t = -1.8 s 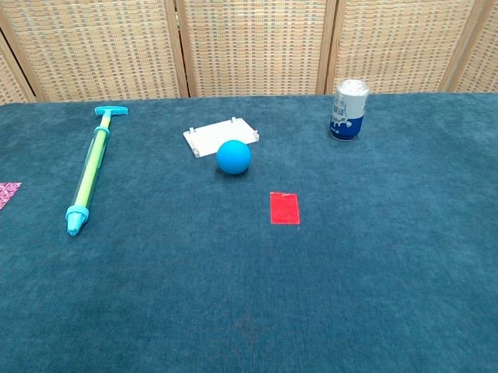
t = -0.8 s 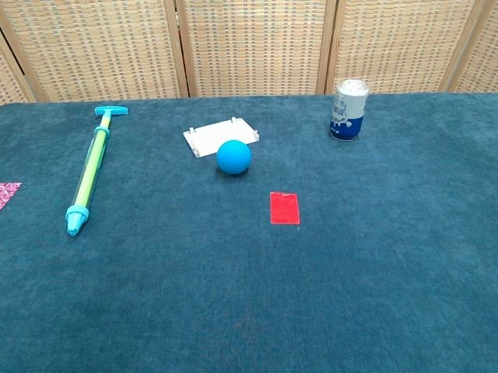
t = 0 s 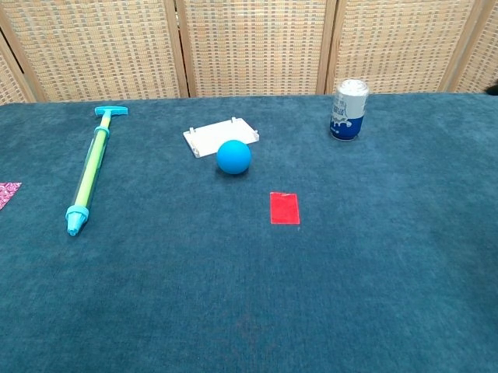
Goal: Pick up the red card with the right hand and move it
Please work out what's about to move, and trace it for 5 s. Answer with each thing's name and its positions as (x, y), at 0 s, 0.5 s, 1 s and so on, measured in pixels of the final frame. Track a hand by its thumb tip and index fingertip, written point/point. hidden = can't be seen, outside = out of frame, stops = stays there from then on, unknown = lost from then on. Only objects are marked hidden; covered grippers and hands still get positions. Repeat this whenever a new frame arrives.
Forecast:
five-fingered robot hand: (496, 183)/(486, 91) (392, 197)/(374, 108) (316, 212)/(296, 126) (292, 222)/(277, 140) (283, 226)/(271, 148) (282, 225)/(272, 153) (281, 205)/(270, 139) (284, 195)/(271, 133) (286, 212)/(271, 147) (286, 225)/(272, 163) (286, 222)/(276, 181)

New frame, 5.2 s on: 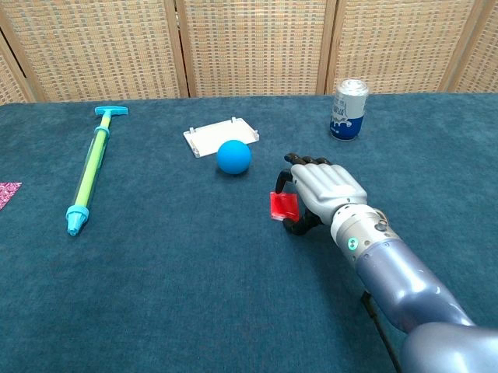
red card: (285, 207) (285, 207) (285, 207) (284, 206) (283, 202) (281, 199) (280, 190) (282, 171) (296, 150) (328, 155) (369, 180)
five-fingered robot hand: (286, 221)/(278, 191) (287, 221)/(286, 211) (287, 221)/(288, 216) (287, 220)/(287, 215) (283, 206)/(283, 201) (281, 199)/(281, 195) (278, 183)/(278, 179) (281, 159)/(281, 155) (298, 136)/(298, 132) (338, 138)/(339, 132) (389, 158)/(390, 152)

